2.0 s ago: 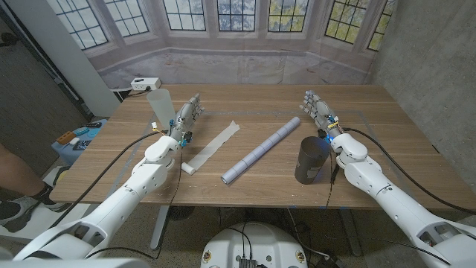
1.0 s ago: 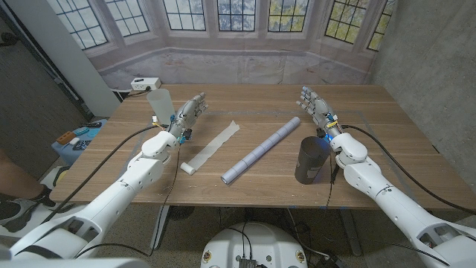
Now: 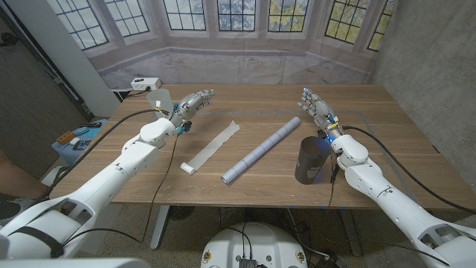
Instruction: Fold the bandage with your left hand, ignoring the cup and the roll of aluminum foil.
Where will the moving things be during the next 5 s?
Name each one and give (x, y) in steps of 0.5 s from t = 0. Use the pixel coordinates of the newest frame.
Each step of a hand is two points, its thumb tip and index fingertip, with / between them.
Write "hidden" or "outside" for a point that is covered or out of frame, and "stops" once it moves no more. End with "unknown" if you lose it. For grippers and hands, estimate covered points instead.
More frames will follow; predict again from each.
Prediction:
left robot hand: (205, 96)/(213, 91) (207, 98)/(214, 92) (208, 98)/(215, 93) (210, 98)/(218, 95) (212, 99)/(219, 99) (215, 100)/(220, 103) (217, 102)/(222, 106) (220, 104)/(225, 109) (223, 106)/(228, 113) (224, 108)/(230, 113) (225, 111)/(231, 113)
right robot hand: (309, 96)/(305, 89) (309, 97)/(305, 89) (309, 97)/(304, 89) (309, 97)/(305, 90) (311, 99)/(307, 91) (313, 100)/(309, 92) (316, 100)/(311, 92) (318, 101)/(315, 92) (321, 102)/(318, 93) (324, 103)/(320, 94) (327, 104)/(323, 95)

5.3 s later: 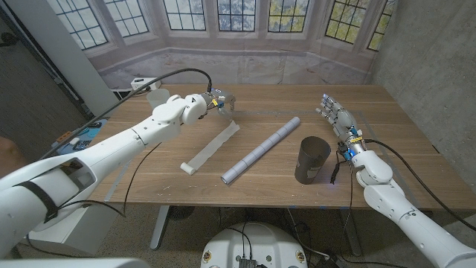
left robot hand: (225, 112)/(232, 112) (225, 116)/(230, 112) (225, 118)/(228, 112) (226, 119)/(229, 113) (228, 120)/(230, 115) (229, 122)/(231, 116) stops

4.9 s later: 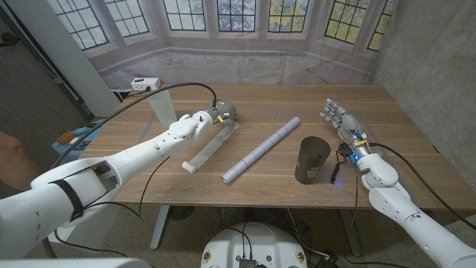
left robot hand: (231, 124)/(234, 121) (231, 124)/(234, 121) (232, 124)/(235, 121) (231, 122)/(235, 121) (231, 121)/(234, 121) (228, 121)/(232, 120) (225, 121)/(228, 119) (222, 122)/(225, 120) (220, 123)/(224, 122) (218, 125)/(222, 123) (216, 126)/(220, 125)
right robot hand: (332, 108)/(328, 100) (332, 108)/(328, 100) (332, 107)/(328, 99) (331, 107)/(327, 99) (329, 107)/(326, 99) (328, 107)/(324, 99) (326, 108)/(323, 100) (324, 108)/(320, 100) (322, 108)/(318, 100) (320, 109)/(317, 100) (318, 109)/(315, 101)

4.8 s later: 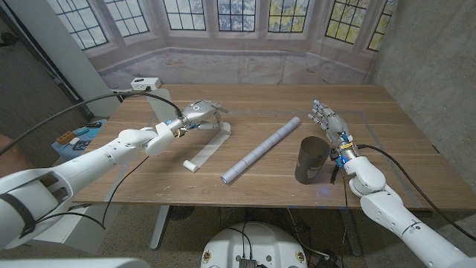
left robot hand: (217, 126)/(221, 124) (215, 127)/(218, 126) (213, 129)/(216, 128) (210, 131)/(215, 131) (208, 133)/(213, 133) (205, 136)/(210, 136) (202, 138)/(207, 138) (202, 141)/(206, 140) (202, 144)/(206, 142) stops
right robot hand: (319, 109)/(315, 100) (317, 109)/(313, 101) (316, 110)/(312, 101) (314, 110)/(310, 102) (312, 110)/(308, 102) (311, 111)/(307, 102) (310, 111)/(306, 103) stops

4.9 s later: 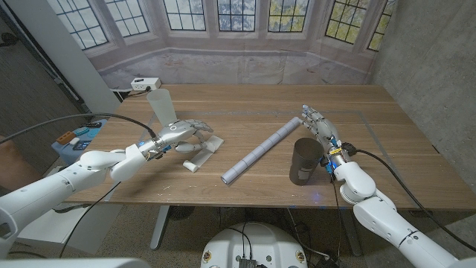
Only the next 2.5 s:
left robot hand: (201, 147)/(204, 144) (199, 148)/(203, 146) (199, 150)/(202, 147) (199, 150)/(202, 138) (202, 150)/(205, 135) (205, 149)/(215, 136)

